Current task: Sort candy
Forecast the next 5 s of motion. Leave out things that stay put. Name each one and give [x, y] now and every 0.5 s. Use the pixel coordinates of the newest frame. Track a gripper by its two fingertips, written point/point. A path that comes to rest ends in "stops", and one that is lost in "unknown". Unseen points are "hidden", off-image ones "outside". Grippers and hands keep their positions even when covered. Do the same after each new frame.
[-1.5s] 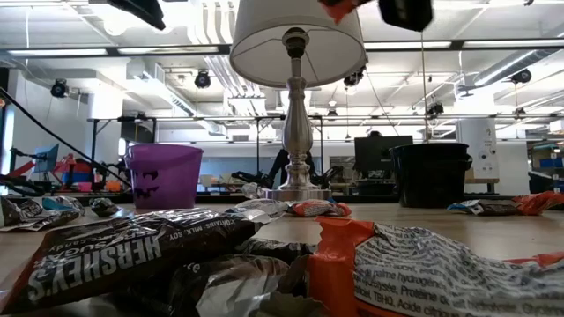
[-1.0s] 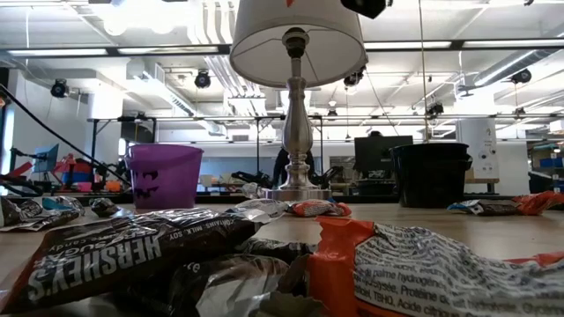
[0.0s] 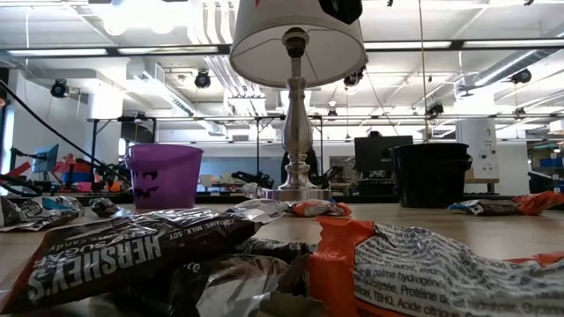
orange wrapped candy: [257, 1] hidden hidden hidden hidden [202, 28] [183, 56] [164, 84] hidden hidden hidden
robot's left gripper: outside outside outside outside outside [195, 20]/[194, 19] [149, 59]/[149, 59] [158, 77]/[158, 77] [165, 97]/[165, 97] [170, 102]/[169, 102] [171, 95]/[170, 94]
robot's right gripper: outside outside outside outside outside outside [363, 28]/[377, 55] [363, 28]/[377, 55] [362, 27]/[376, 54] [362, 27]/[376, 54] [379, 56]/[392, 76]

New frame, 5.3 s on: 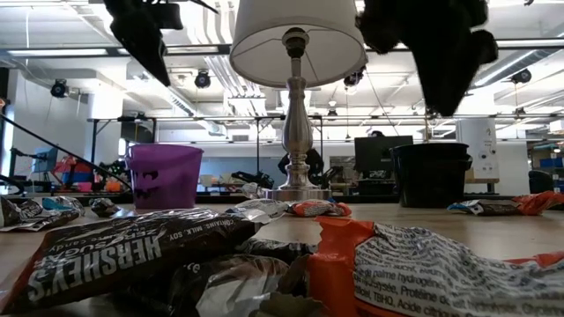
orange wrapped candy: [539, 203] [539, 203] [539, 203] [539, 203] [539, 203] [539, 204] [533, 188] [504, 149] [445, 96] [363, 58] [286, 21]
robot's left gripper: [168, 85]/[167, 84] [159, 76]/[157, 75] [159, 76]/[159, 74] [165, 82]/[165, 80] [166, 84]/[165, 82] [166, 84]/[166, 82] [165, 85]/[164, 83] [160, 87]/[157, 84] [162, 73]/[158, 61] [143, 48]/[132, 28] [138, 13]/outside
robot's right gripper: [436, 113]/[448, 119] [495, 170]/[500, 166] [543, 172]/[556, 163] [521, 175]/[536, 172] [530, 197]/[546, 194] [545, 214]/[556, 211] [544, 201]/[545, 201] [516, 157]/[517, 157] [456, 109]/[457, 110] [365, 71]/[367, 72] [286, 40]/[288, 41]

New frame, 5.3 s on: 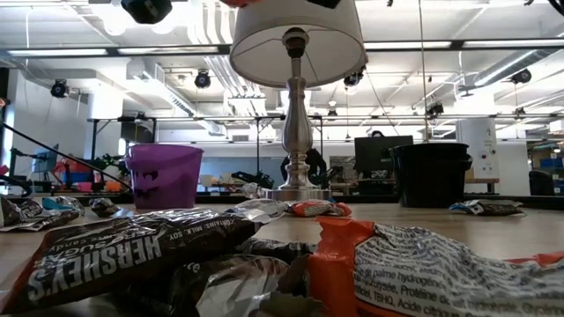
orange wrapped candy: [244, 0] hidden hidden hidden hidden hidden [163, 44] [161, 88] [156, 99] hidden hidden
robot's left gripper: outside outside outside outside outside outside [159, 38]/[156, 34] [160, 83]/[159, 83] [154, 94]/[154, 94] [153, 96]/[152, 95] [157, 90]/[156, 86]
robot's right gripper: [238, 9]/[240, 11] outside outside outside outside outside [273, 14]/[294, 34] [336, 45]/[350, 56] [342, 50]/[350, 60] [343, 48]/[351, 59] [356, 44]/[360, 59]

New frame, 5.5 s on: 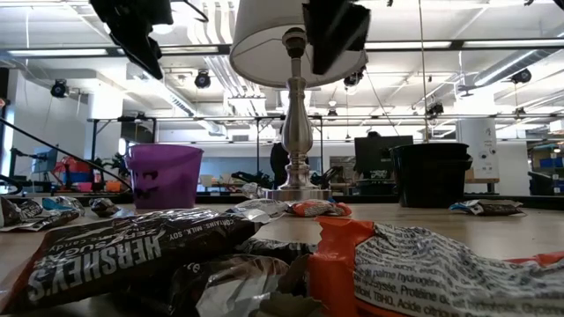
brown wrapped chocolate bar: [295, 256] [295, 256] [295, 256] [295, 256] [295, 256] [295, 256] [295, 255] [296, 253] [299, 248] [308, 243] [313, 199]
robot's right gripper: [325, 53]/[325, 81] [281, 33]/[275, 74] [272, 39]/[267, 90] [287, 111]/[285, 153] [284, 118]/[306, 166] [340, 270]/[354, 282] [320, 268]/[339, 280] [309, 283]/[331, 290] [325, 302]/[333, 303] [323, 278]/[326, 278] [369, 220]/[371, 221]

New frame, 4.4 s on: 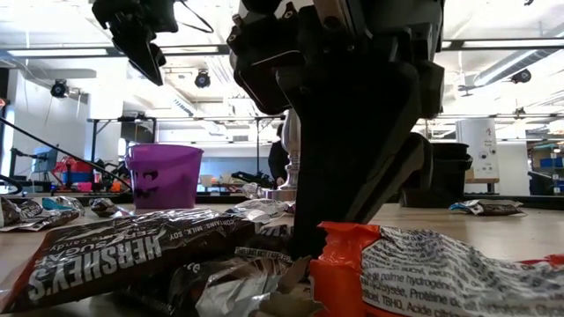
brown wrapped chocolate bar: [301, 245] [333, 234] [231, 59] [216, 37] [200, 16] [191, 3] [193, 4] [193, 4] [191, 2] [189, 0] hidden
robot's left gripper: [159, 84]/[155, 78] [156, 84]/[151, 76] [152, 36]/[137, 7] [178, 19]/outside [168, 13]/outside [174, 18]/outside [174, 19]/outside [173, 15]/outside [170, 8]/[167, 2] [168, 5]/outside [167, 4]/outside
robot's right gripper: [319, 283]/[322, 283] [370, 252]/[371, 252] [250, 80]/[253, 83] [197, 42]/[200, 44] [192, 27]/[194, 29] [182, 12]/[184, 14] [184, 14]/[186, 16] [183, 12]/[185, 14] [181, 10]/[183, 12] [179, 7]/[180, 9] outside/[174, 4]

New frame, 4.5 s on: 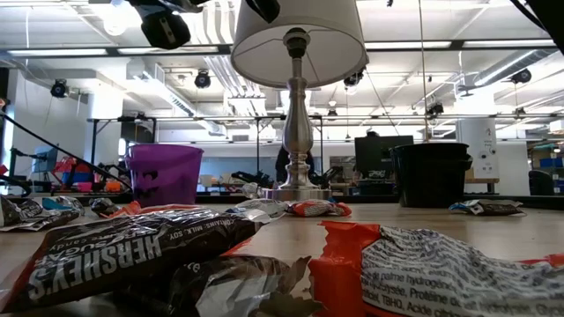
robot's left gripper: [168, 5]/outside [167, 4]/outside [142, 2]/outside outside outside outside outside outside outside outside [68, 11]/outside
robot's right gripper: [179, 7]/[180, 9] outside/[174, 4] outside/[207, 2] outside/[256, 19] [271, 3]/[280, 22] [332, 10]/[334, 29] [362, 2]/[360, 23] outside/[364, 18] outside/[296, 1] [291, 39]/[278, 64] [263, 47]/[250, 81]

